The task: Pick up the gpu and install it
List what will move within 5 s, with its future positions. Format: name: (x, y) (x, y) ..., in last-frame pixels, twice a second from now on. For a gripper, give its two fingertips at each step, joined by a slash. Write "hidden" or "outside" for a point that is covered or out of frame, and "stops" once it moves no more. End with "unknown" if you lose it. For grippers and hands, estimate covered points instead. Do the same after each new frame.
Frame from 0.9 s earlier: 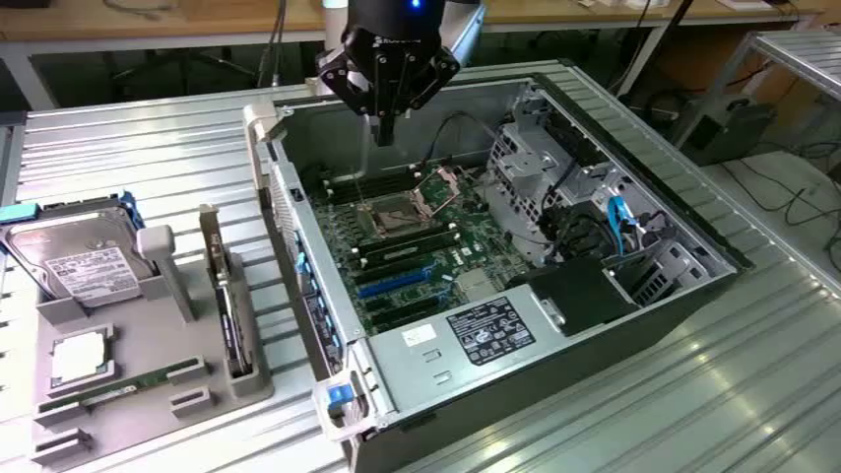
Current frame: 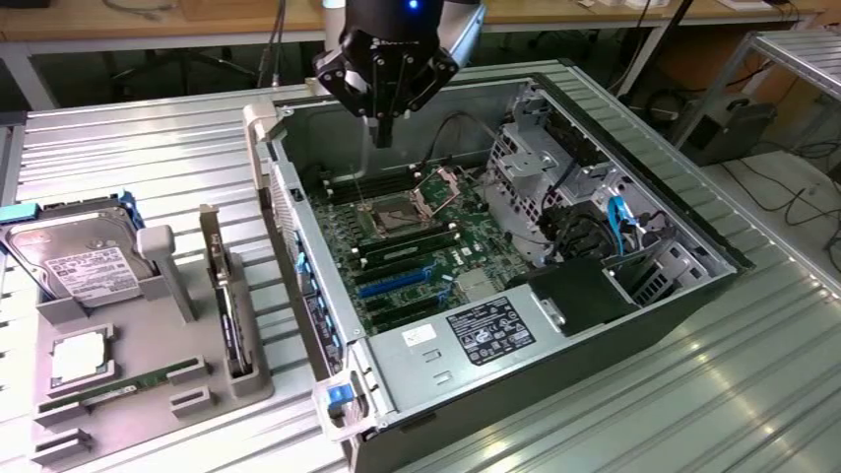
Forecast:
gripper: (381, 143)/(381, 143) (366, 152)/(365, 152) (347, 160)/(346, 160) (326, 167)/(326, 167) (298, 178)/(297, 179) (274, 189)/(274, 189) (252, 200)/(252, 201) (227, 214)/(227, 215) (213, 223)/(212, 223) stops

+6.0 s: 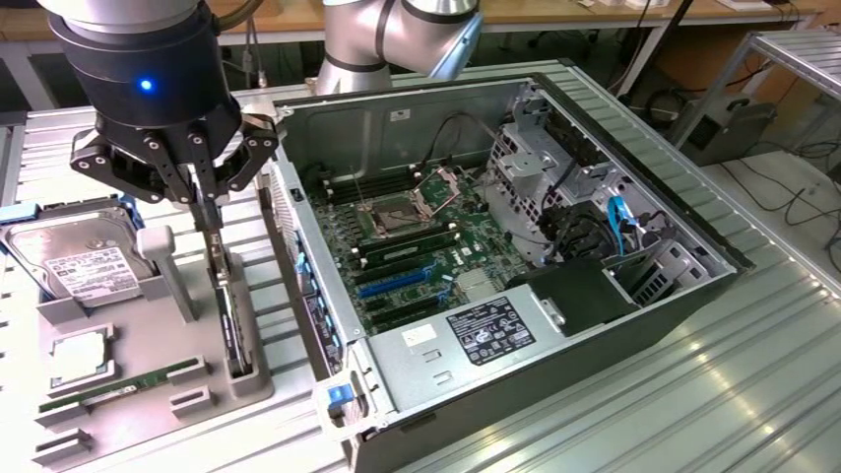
gripper: (217, 223)/(207, 225) (217, 223)/(207, 224) (217, 223)/(207, 224) (225, 221)/(199, 226) (226, 229)/(191, 235) (225, 240)/(191, 246) (228, 252)/(195, 258) (231, 261)/(198, 267) (233, 270)/(201, 277) (236, 283)/(204, 289) (238, 289)/(207, 296)

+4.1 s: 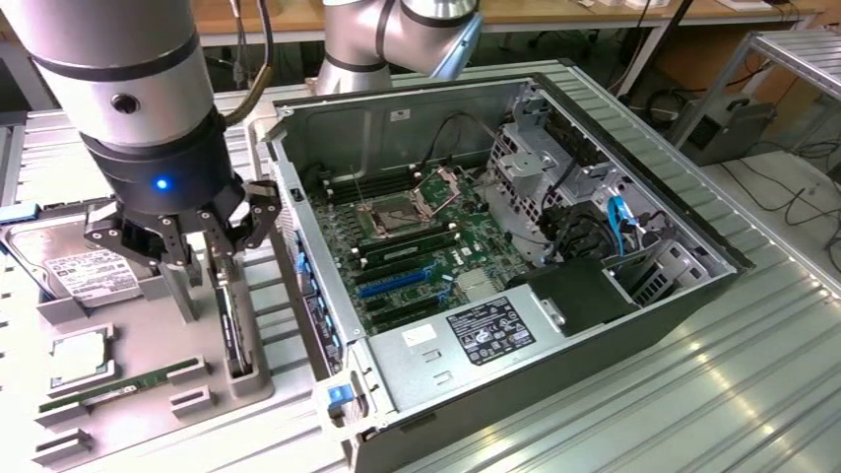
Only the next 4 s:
gripper: (234, 273)/(201, 279) (237, 284)/(205, 291) (239, 290)/(208, 297) (239, 291)/(209, 297) (241, 296)/(211, 303) (242, 303)/(214, 309) stops

